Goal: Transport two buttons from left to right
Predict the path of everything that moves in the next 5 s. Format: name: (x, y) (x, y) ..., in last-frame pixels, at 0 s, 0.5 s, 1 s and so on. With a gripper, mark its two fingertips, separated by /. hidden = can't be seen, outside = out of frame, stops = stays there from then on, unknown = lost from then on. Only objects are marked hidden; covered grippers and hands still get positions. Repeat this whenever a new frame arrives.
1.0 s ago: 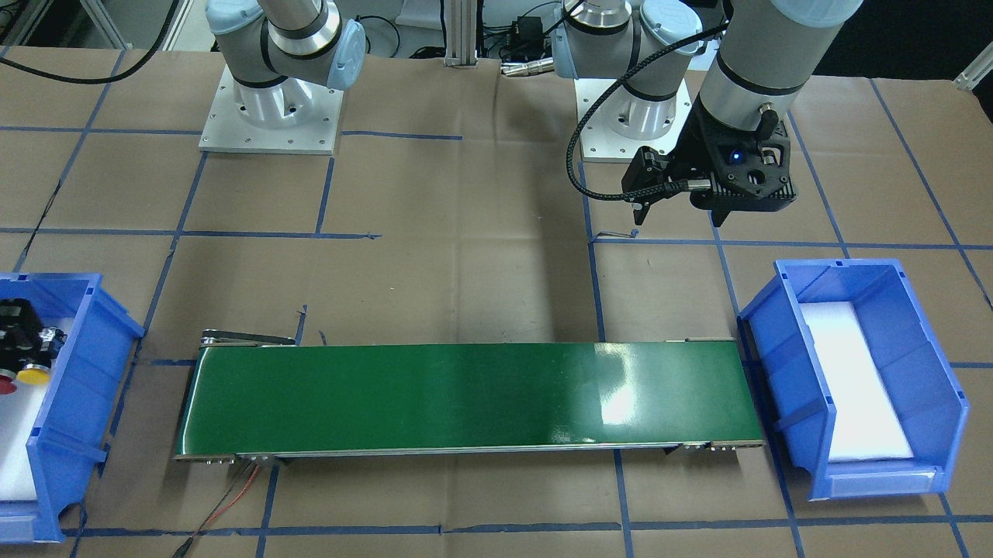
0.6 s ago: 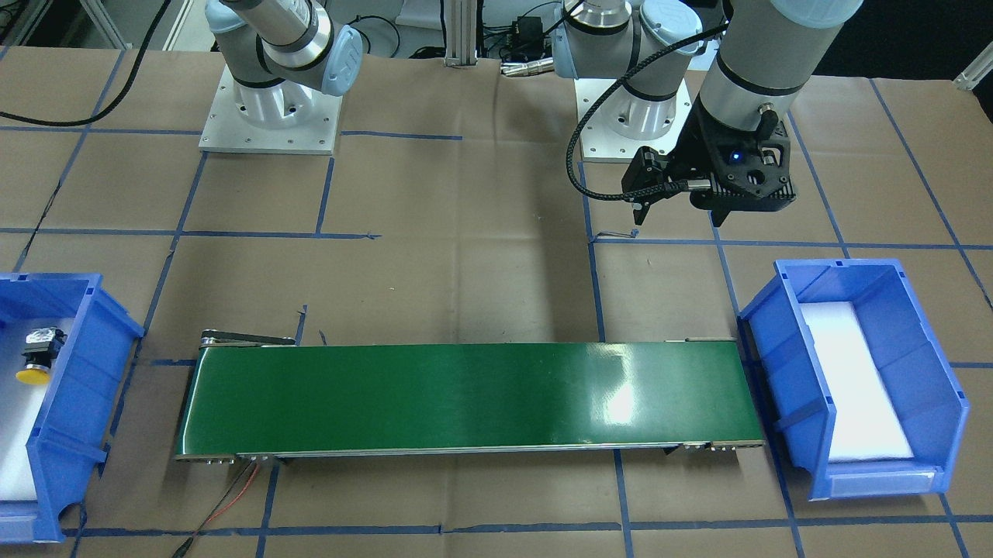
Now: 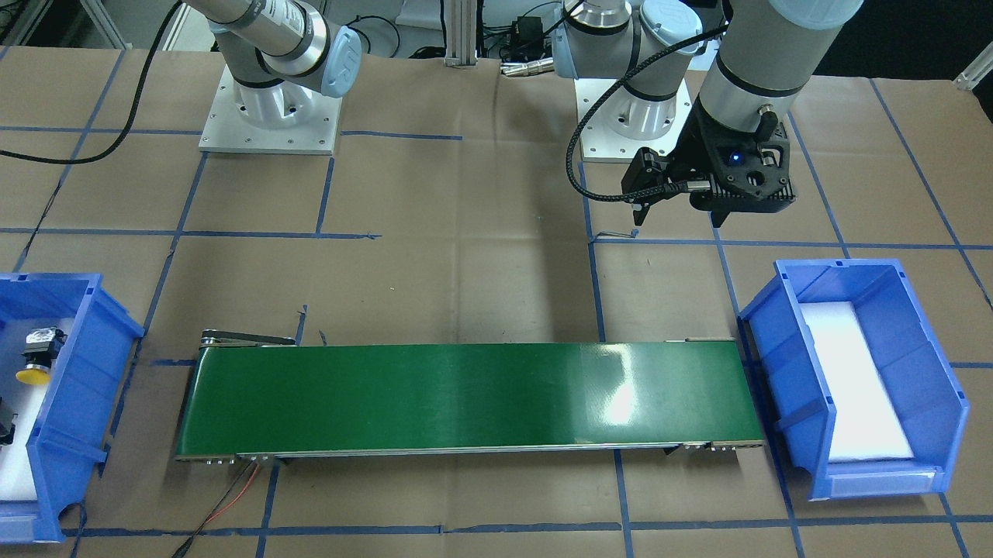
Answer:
robot's right gripper: (6, 438)/outside (18, 434)/outside (28, 425)/outside (27, 416)/outside outside (16, 296)/outside (246, 245)/(150, 247) (328, 215)/(243, 220) (318, 178)/(233, 181) (317, 154)/(235, 157) (317, 159)/(238, 162)

